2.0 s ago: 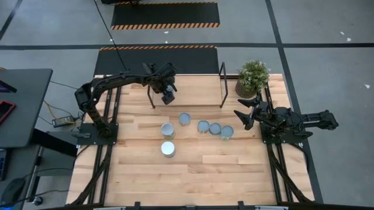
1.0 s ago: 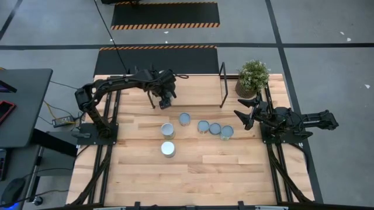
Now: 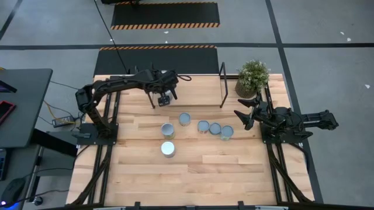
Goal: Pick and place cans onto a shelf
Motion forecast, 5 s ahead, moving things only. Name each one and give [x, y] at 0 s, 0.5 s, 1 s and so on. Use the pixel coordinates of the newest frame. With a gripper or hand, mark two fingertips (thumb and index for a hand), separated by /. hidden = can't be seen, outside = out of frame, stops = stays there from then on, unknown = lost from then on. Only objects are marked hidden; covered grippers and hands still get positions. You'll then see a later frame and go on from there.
robot's left gripper: [161, 83]/[165, 96] [168, 90]/[170, 105] [169, 111]/[170, 127] [160, 121]/[162, 137] [156, 121]/[157, 137] [157, 123]/[157, 140] [156, 126]/[156, 142] [152, 118]/[156, 132] [153, 119]/[157, 132] stops
robot's right gripper: [234, 110]/[238, 100] [234, 110]/[238, 100] [234, 110]/[238, 100] [237, 109]/[238, 100] [233, 117]/[232, 107] [223, 117]/[224, 106] [206, 122]/[208, 110] [186, 131]/[189, 118] [174, 134]/[177, 121] [167, 136]/[170, 121] [169, 138]/[171, 123]

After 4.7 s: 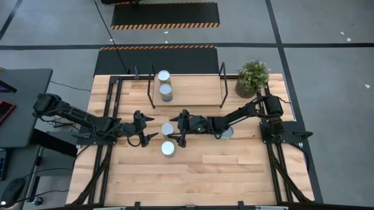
tall can with green label: [168, 131] [168, 131] [168, 131] [168, 129] [170, 124] [173, 115] [178, 95] [179, 88] [178, 87] [180, 78] [180, 76]
robot's left gripper: [155, 119]/[159, 133] [155, 120]/[159, 133] [155, 120]/[159, 133] [160, 121]/[164, 135] stops
robot's right gripper: [167, 136]/[170, 121] [170, 138]/[172, 123] [168, 137]/[170, 123] [168, 137]/[169, 125] [168, 134]/[170, 122] [173, 121]/[174, 108] [179, 96]/[182, 85] [176, 93]/[180, 83] [176, 93]/[179, 83] [178, 81]/[182, 71] [178, 81]/[182, 72]

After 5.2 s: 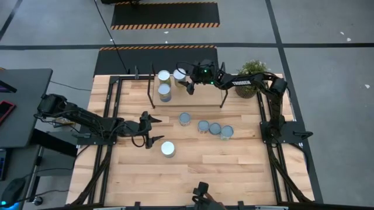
human hand on the right: [203, 204]/[206, 194] [203, 207]/[205, 197] [204, 207]/[207, 197] [207, 207]/[211, 194] [210, 207]/[217, 193] [211, 204]/[217, 189] [211, 203]/[216, 189] [211, 206]/[216, 192] outside outside outside
robot's right gripper: [179, 82]/[182, 73] [178, 85]/[181, 76] [180, 88]/[184, 78] [181, 90]/[185, 79] [188, 89]/[192, 77] [190, 79]/[195, 68] [185, 78]/[190, 66] [187, 87]/[191, 75] [177, 99]/[178, 86] [170, 101]/[171, 88] [170, 98]/[170, 86]

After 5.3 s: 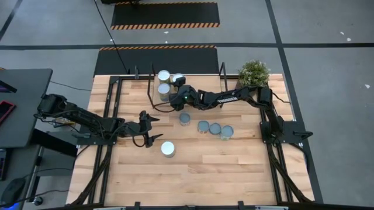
robot's left gripper: [160, 120]/[163, 134] [160, 120]/[163, 134] [160, 130]/[160, 144] [158, 136]/[157, 149] [159, 134]/[159, 148] [160, 135]/[160, 149] [161, 132]/[161, 147] [160, 128]/[162, 143] [161, 137]/[160, 151] [163, 130]/[164, 144] [162, 140]/[160, 154]
robot's right gripper: [169, 96]/[170, 83] [168, 94]/[169, 82] [165, 113]/[167, 98] [167, 147]/[166, 132] [173, 152]/[172, 137] [176, 142]/[177, 128] [174, 142]/[175, 128] [177, 148]/[179, 134] [173, 141]/[175, 127] [176, 151]/[178, 136] [180, 158]/[180, 143]

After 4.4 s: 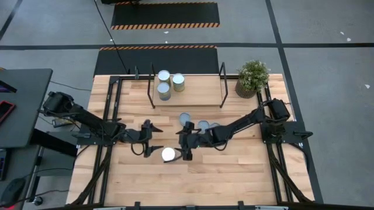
tall can with shiny lid: [169, 155] [169, 155] [169, 155] [169, 155] [169, 154] [170, 143] [173, 115] [179, 99] stops
robot's left gripper: [163, 132]/[164, 147] [162, 140]/[160, 154] [163, 140]/[161, 154] [164, 136]/[163, 150] stops
robot's right gripper: [175, 148]/[176, 134] [180, 157]/[180, 142] [176, 161]/[176, 145] [172, 163]/[171, 147] [168, 161]/[168, 146] [168, 153]/[168, 139] [170, 117]/[173, 104] [175, 101]/[179, 90] [178, 100]/[182, 89] [175, 104]/[180, 93] [176, 99]/[182, 90]

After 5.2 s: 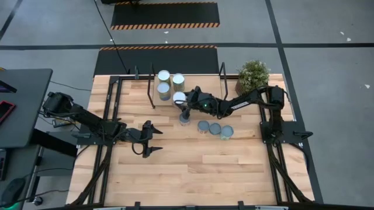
robot's right gripper: [175, 103]/[181, 93] [175, 99]/[181, 90] [176, 99]/[182, 88] [177, 101]/[183, 90] [175, 100]/[181, 89] [174, 99]/[180, 88] [173, 97]/[180, 86] [173, 95]/[179, 84] [172, 93]/[178, 82] [173, 95]/[179, 82] [183, 100]/[189, 89]

